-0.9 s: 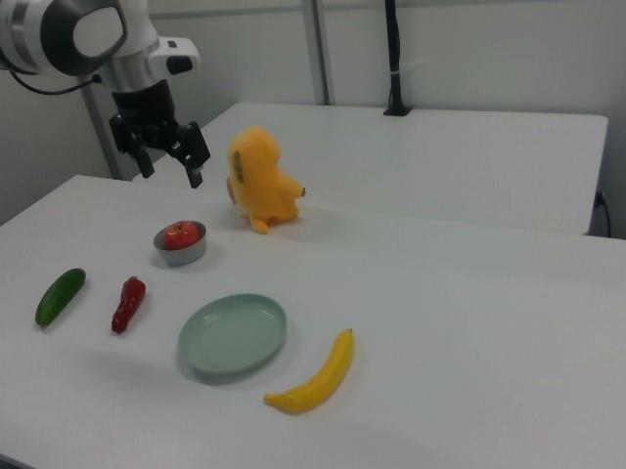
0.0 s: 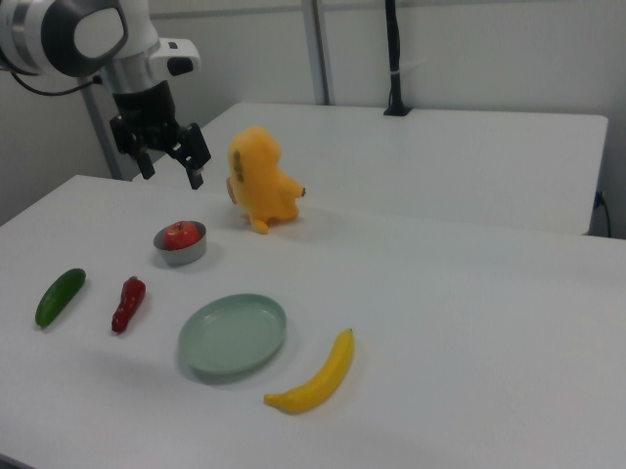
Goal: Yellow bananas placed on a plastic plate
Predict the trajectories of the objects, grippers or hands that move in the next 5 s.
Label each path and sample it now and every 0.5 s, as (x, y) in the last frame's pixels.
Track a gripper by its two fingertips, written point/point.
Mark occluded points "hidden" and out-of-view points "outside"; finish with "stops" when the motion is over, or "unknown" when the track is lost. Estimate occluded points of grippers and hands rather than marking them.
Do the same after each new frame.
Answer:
yellow banana: (321, 384) (321, 384) (321, 384) (321, 384) (322, 384) (324, 383) (321, 370) (309, 338) (275, 321) (236, 308) (236, 318)
gripper: (197, 187)/(153, 178) (221, 236)/(179, 224) (282, 289)/(242, 272) (334, 332)/(295, 314) (351, 368)/(312, 350) (351, 389)/(323, 376) (345, 385)/(332, 379) (341, 347)/(328, 342) (283, 308)/(271, 302) (253, 315)/(242, 309) (253, 332)/(239, 323)

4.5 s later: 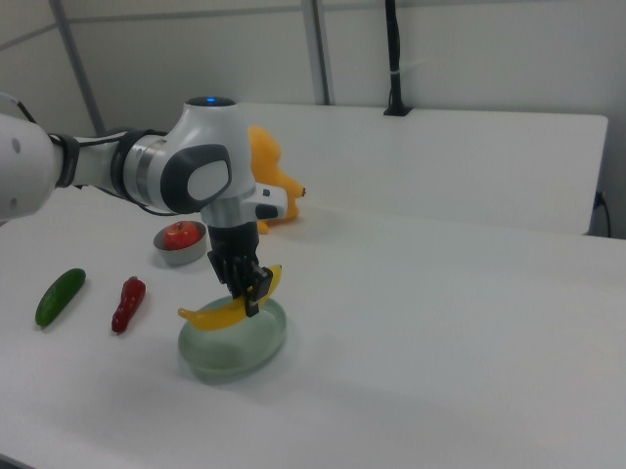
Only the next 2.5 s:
yellow banana: (236, 308) (236, 318) (236, 328) (237, 338) stops
gripper: (253, 314)/(242, 308) (253, 332)/(239, 323) (259, 330)/(230, 311) (247, 263)/(220, 244) (204, 205)/(176, 184) (168, 196)/(137, 177)

